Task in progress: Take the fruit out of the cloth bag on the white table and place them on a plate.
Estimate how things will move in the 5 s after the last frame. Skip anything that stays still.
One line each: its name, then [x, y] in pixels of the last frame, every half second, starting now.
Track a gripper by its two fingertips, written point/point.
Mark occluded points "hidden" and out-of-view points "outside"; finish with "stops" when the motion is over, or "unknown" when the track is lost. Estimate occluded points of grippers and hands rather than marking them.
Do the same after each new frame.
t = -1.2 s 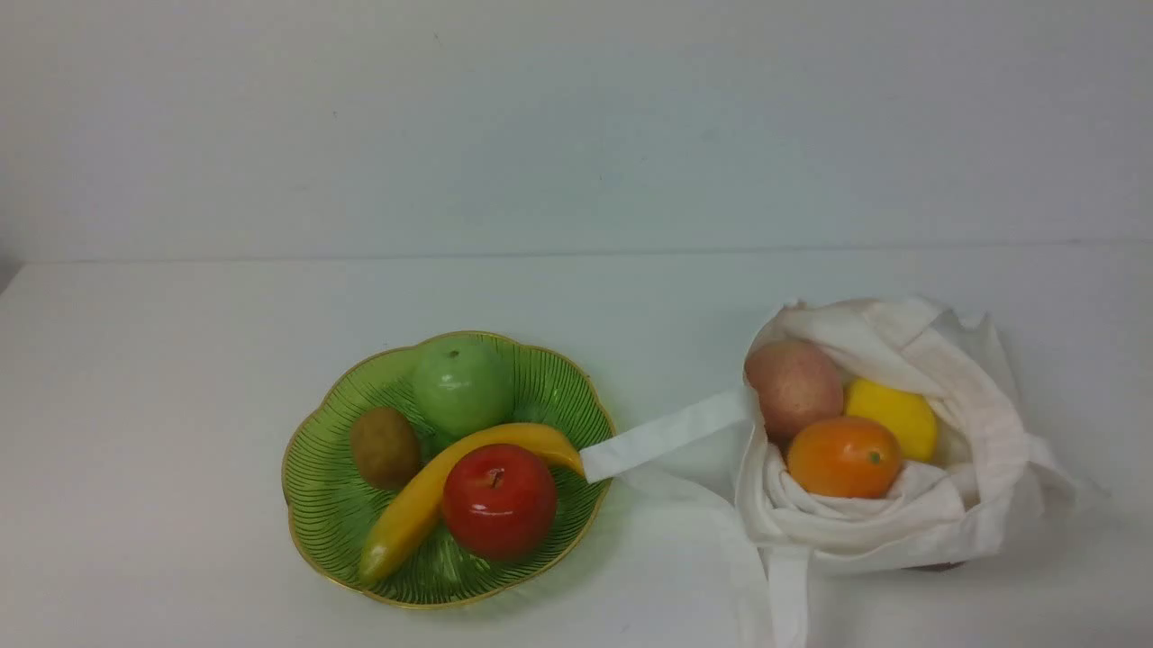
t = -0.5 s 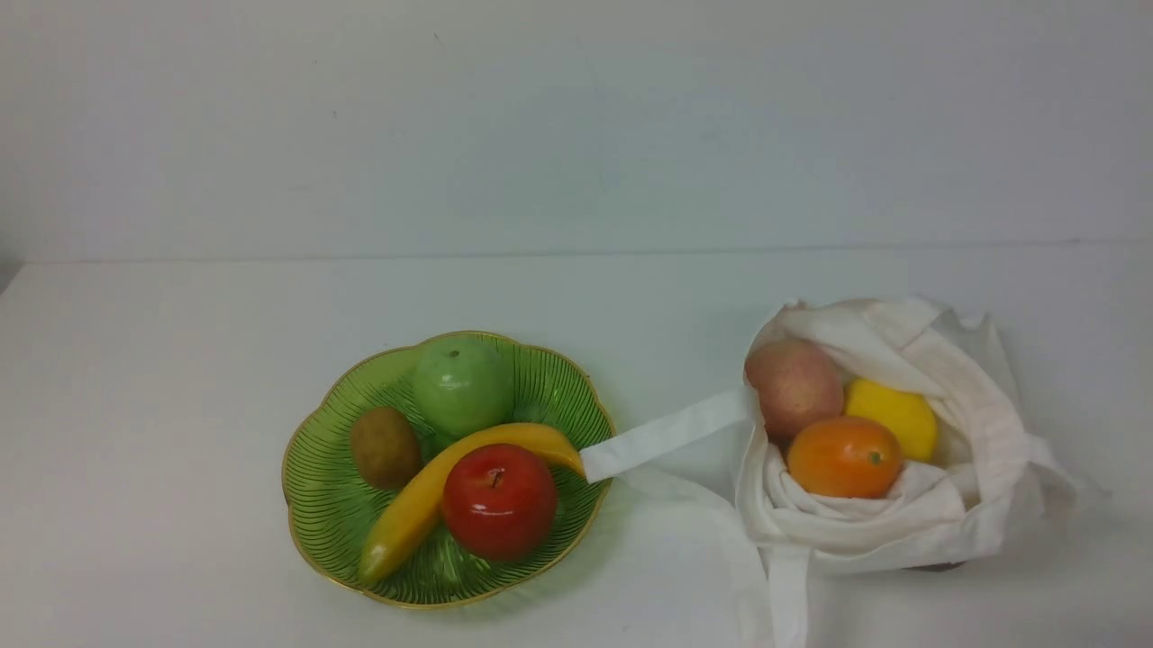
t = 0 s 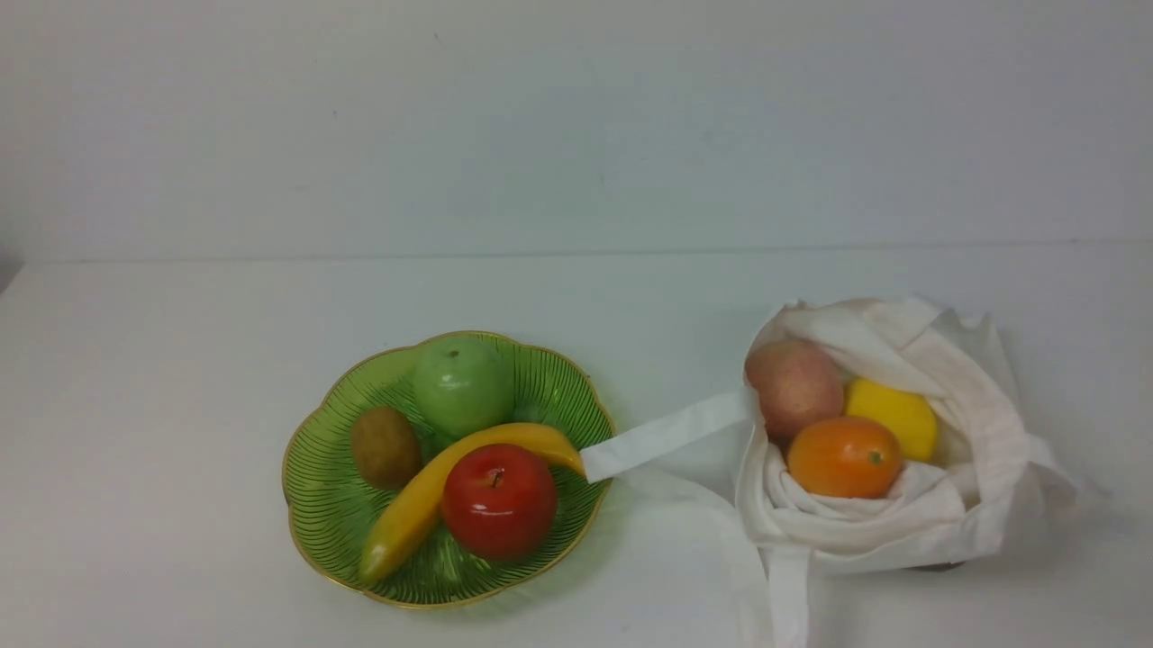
orange mango: [843, 457] [843, 457] [843, 457] [843, 457] [843, 455] [827, 412] [697, 354] [465, 370] [419, 418] [413, 439] [381, 467]
brown kiwi: [384, 446] [384, 446] [384, 446] [384, 446] [384, 446] [384, 446] [384, 446] [384, 446] [382, 446] [371, 443] [364, 425]
robot's right gripper: outside outside [1116, 403]/[1116, 403] [955, 417]/[965, 412] [827, 462]/[899, 421] [808, 439]/[874, 410] [742, 317]/[808, 298] [441, 399]/[510, 353] [391, 440]/[455, 399] [397, 446]/[469, 396] [426, 355]/[502, 304]

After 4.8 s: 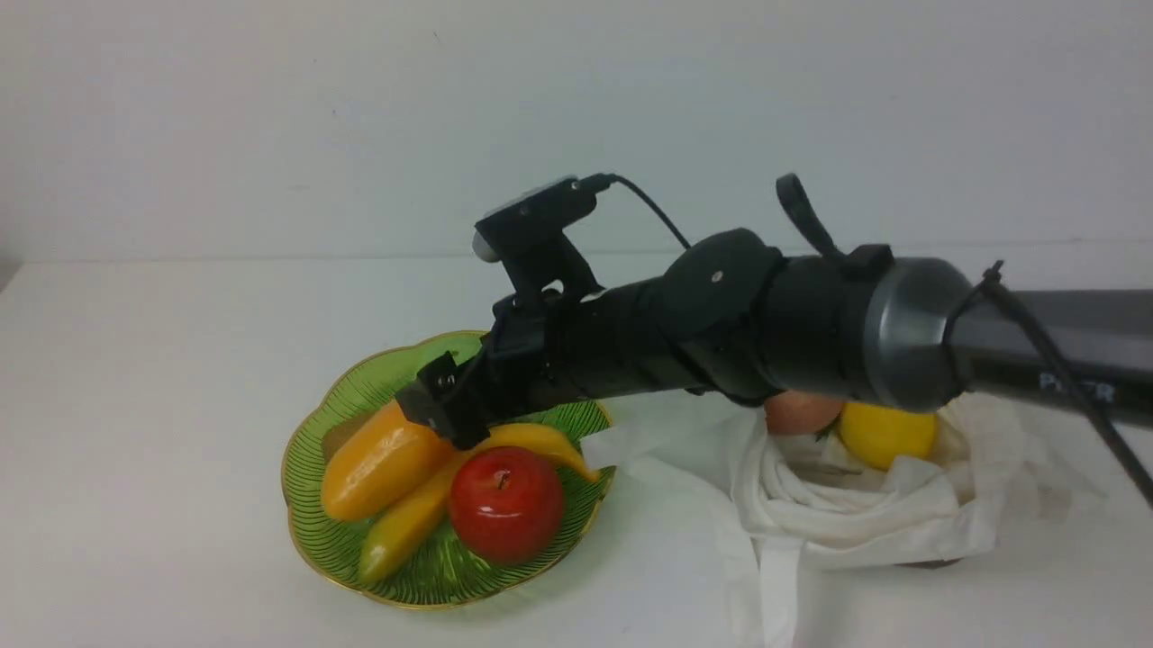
robot's right gripper: [407, 407]/[482, 355] [504, 244]/[556, 213] [1010, 41]/[1011, 41] outside outside outside outside outside stops

